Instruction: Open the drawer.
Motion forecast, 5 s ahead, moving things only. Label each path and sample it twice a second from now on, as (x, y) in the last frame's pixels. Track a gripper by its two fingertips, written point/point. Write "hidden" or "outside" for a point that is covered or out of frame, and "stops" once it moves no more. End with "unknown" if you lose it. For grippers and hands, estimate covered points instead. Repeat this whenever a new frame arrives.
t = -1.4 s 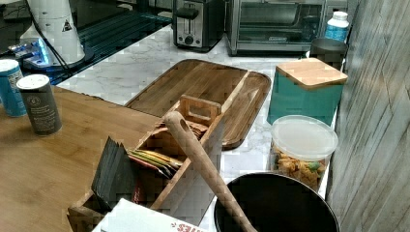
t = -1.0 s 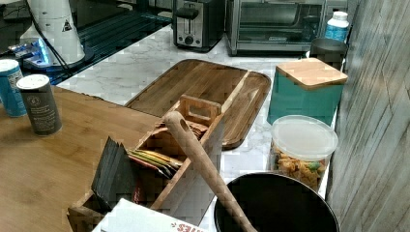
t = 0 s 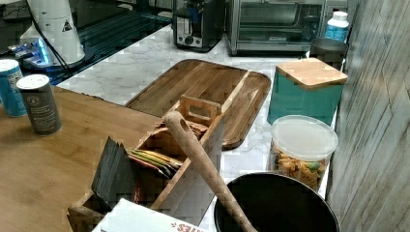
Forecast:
wooden drawer: (102, 146) (102, 146) (102, 146) (102, 146) (102, 146) (103, 146) (103, 145) (104, 145) (113, 139) (126, 130) (147, 114)
black robot gripper: (177, 31)/(198, 33) (160, 63)/(188, 56) (147, 86)/(180, 75) (142, 96)/(174, 88) (137, 107)/(169, 100) (132, 115)/(164, 110) (132, 118)/(163, 113) (131, 120)/(162, 117) (139, 112)/(170, 107) (152, 101)/(181, 95) (170, 84)/(194, 81)

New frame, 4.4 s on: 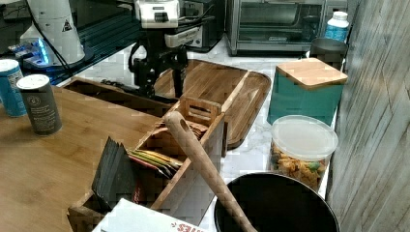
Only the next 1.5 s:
wooden drawer: (122, 133) (143, 117) (156, 108) (156, 108)
black robot gripper: (148, 104)/(179, 97) (166, 87)/(192, 84) (177, 77)/(199, 75) (177, 77)/(199, 75)

